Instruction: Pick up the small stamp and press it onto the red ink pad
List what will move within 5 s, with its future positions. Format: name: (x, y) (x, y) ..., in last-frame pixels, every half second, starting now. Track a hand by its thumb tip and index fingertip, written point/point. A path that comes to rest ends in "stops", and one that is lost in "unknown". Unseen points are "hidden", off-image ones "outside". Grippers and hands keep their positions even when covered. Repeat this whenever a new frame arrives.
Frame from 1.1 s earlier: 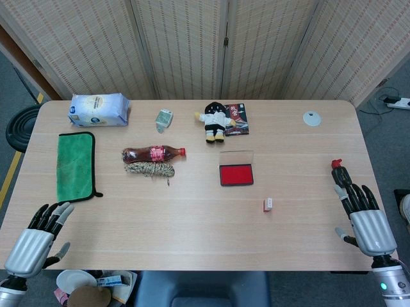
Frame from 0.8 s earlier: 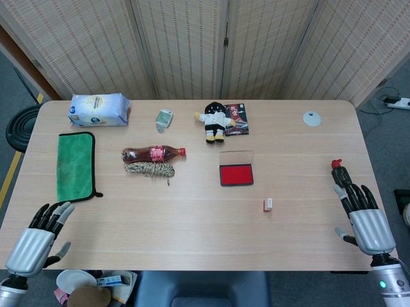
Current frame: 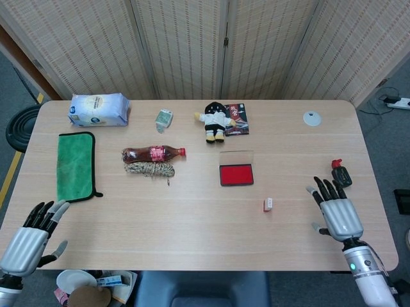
small white and red stamp: (268, 205) (268, 205) (268, 205) (268, 205) (268, 205) (268, 205) (267, 205) (264, 192) (255, 180) (247, 176) (241, 175)
left robot hand: (66, 242)/(69, 204) (63, 243)/(64, 205) (59, 243)/(60, 204) (56, 244)/(55, 204) (53, 244)/(52, 204) (49, 244)/(45, 204) (48, 244)/(45, 205) (50, 244)/(47, 204) (52, 243)/(49, 204) (50, 243)/(47, 203) (47, 242)/(42, 203)
right robot hand: (313, 224)/(307, 187) (293, 220)/(292, 192) (281, 216)/(281, 191) (275, 212)/(275, 191) (270, 210)/(270, 192) (269, 210)/(269, 195) (267, 210)/(268, 197) (264, 198)/(266, 185) (256, 186)/(258, 173) (247, 182)/(250, 169) (241, 181)/(243, 168)

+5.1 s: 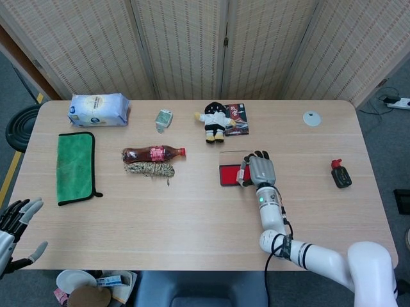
small white and red stamp: (240, 175) (240, 174) (238, 174) (236, 174) (240, 176) (250, 188) (255, 197) stops
left robot hand: (46, 242)/(42, 203) (45, 242)/(40, 202) (42, 241)/(37, 202) (39, 241)/(32, 201) (43, 241)/(37, 201) (44, 242)/(39, 202) stops
right robot hand: (240, 180)/(242, 168) (240, 180)/(242, 167) (238, 180)/(240, 167) (235, 180)/(237, 167) (240, 182)/(242, 169) (251, 194)/(253, 181) (255, 203)/(257, 190) (256, 204)/(257, 191) (256, 205)/(258, 192) (257, 206)/(257, 187) (263, 208)/(260, 181)

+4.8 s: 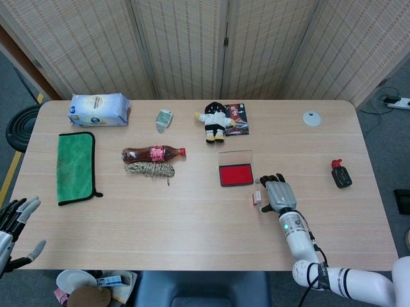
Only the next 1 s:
left robot hand: (45, 241)/(40, 201) (48, 239)/(44, 200) (53, 237)/(51, 198)
right robot hand: (258, 206)/(256, 181) (274, 211)/(268, 182) (331, 223)/(330, 187)

